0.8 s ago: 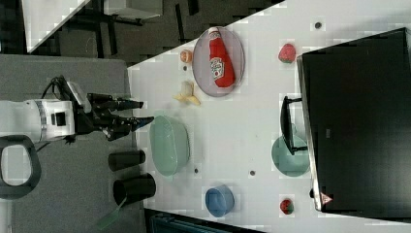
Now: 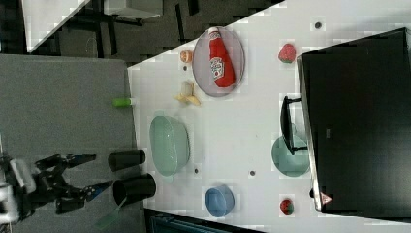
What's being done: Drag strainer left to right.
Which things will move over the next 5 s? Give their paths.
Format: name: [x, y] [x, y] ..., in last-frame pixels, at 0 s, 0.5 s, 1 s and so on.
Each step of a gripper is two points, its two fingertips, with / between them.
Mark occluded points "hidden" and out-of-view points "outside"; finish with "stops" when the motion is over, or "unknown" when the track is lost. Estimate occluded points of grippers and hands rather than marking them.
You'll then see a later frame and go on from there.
green oval strainer: [169, 145] [169, 145] [169, 145] [169, 146] [170, 146] [174, 146] [186, 146] [198, 145] [210, 144] [223, 141] [236, 138]
black robot gripper: [96, 156]/[112, 183] [117, 153]/[129, 178] [139, 150]/[145, 173] [154, 146]/[158, 168] [166, 140]/[170, 165] [178, 136]/[182, 162] [191, 134]/[194, 161] [205, 132]/[207, 160] [218, 129]/[220, 158] [231, 124]/[234, 154] [249, 121]/[250, 153]

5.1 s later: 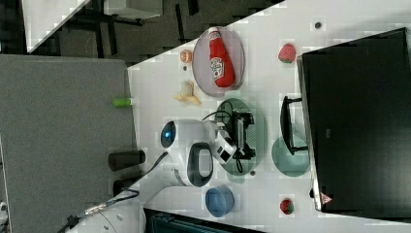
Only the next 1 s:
black robot gripper: [253, 120]/[254, 153] [224, 121]/[229, 153] [195, 121]/[203, 152]

